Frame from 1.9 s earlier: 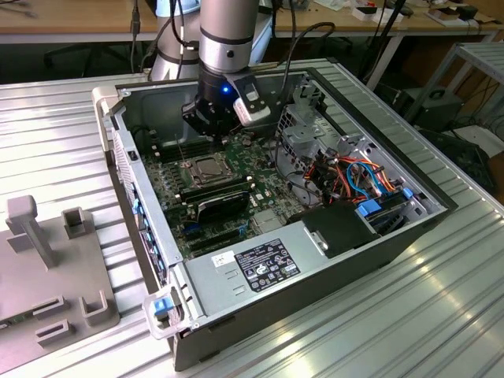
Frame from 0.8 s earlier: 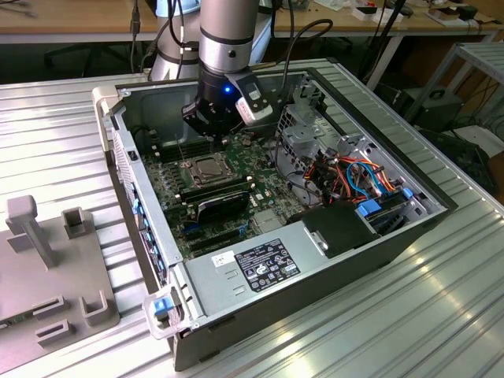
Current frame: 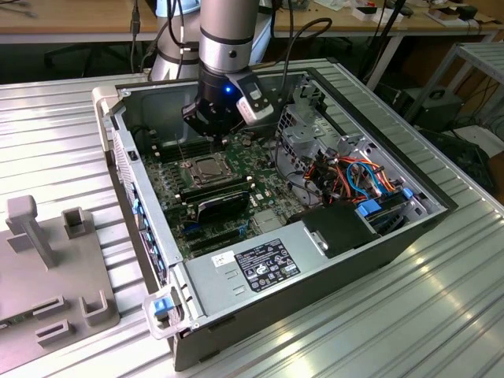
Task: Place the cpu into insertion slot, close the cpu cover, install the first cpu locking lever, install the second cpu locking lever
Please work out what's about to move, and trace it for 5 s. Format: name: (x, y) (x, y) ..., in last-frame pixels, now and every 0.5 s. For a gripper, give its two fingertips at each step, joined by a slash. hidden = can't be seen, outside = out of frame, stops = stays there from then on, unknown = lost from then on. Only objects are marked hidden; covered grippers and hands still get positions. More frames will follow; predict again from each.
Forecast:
gripper: (217, 146)/(216, 146) (217, 146)/(216, 146) (216, 146)/(216, 146) (216, 146)/(216, 146) (216, 146)/(216, 146) (216, 146)/(216, 146) (216, 145)/(216, 145) (215, 145)/(215, 145) (210, 146)/(210, 146) (205, 148)/(204, 148) (200, 149)/(200, 149)

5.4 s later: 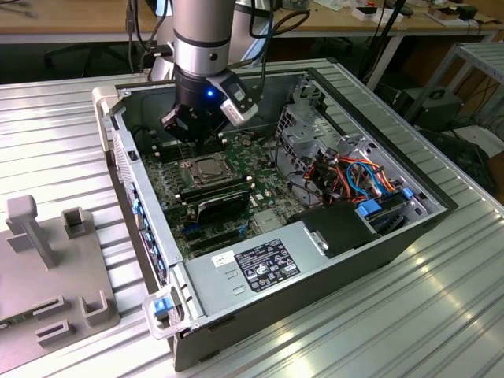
gripper: (199, 151)/(198, 151) (199, 150)/(198, 150) (196, 148)/(196, 148) (190, 148)/(190, 148) (183, 149)/(182, 150) (181, 150)/(180, 150) stops

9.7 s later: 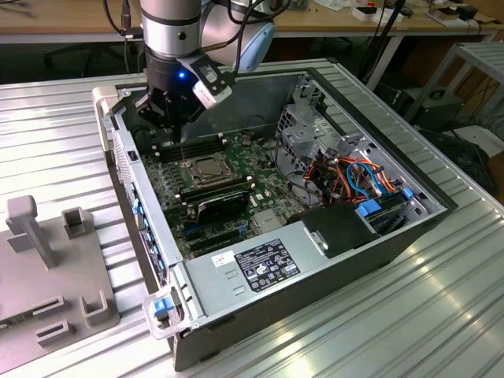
thin metal cpu locking lever: (181, 147) (186, 148) (190, 149) (195, 149) stops
gripper: (177, 138)/(177, 138) (182, 137)/(182, 137) (187, 135)/(187, 135) (192, 134)/(192, 134) (195, 134)/(194, 134) (198, 134)/(198, 134) (199, 136)/(199, 136) (200, 137)/(200, 137) (201, 137)/(201, 137) stops

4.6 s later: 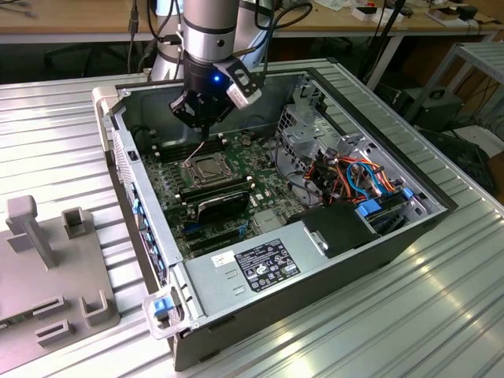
gripper: (204, 136)/(204, 136) (205, 137)/(205, 137) (205, 139)/(205, 139) (205, 141)/(204, 141) (204, 142)/(204, 142) (205, 142)/(205, 142) (207, 143)/(206, 143) (207, 145)/(207, 145) (208, 146)/(208, 146) stops

